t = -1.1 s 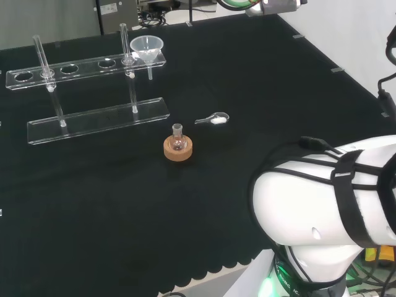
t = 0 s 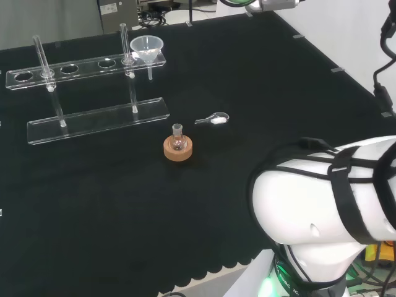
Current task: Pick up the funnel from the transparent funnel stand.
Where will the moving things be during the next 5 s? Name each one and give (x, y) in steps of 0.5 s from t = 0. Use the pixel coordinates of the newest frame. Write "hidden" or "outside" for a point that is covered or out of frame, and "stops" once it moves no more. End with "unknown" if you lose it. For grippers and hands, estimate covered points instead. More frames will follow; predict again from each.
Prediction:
robot's hand: outside outside outside outside outside (146, 19) (134, 32) (135, 33) (136, 35) (138, 38) (138, 41)

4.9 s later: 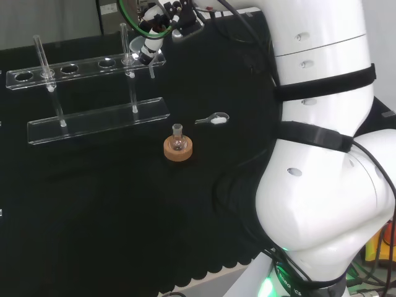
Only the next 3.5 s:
translucent plastic funnel: (147, 51) (147, 51) (147, 51) (147, 51) (147, 51) (147, 52) (146, 43) (147, 26)
robot's hand: (138, 40) (139, 39) (138, 41) (137, 42) (137, 44) (148, 47) (148, 41) (148, 21)

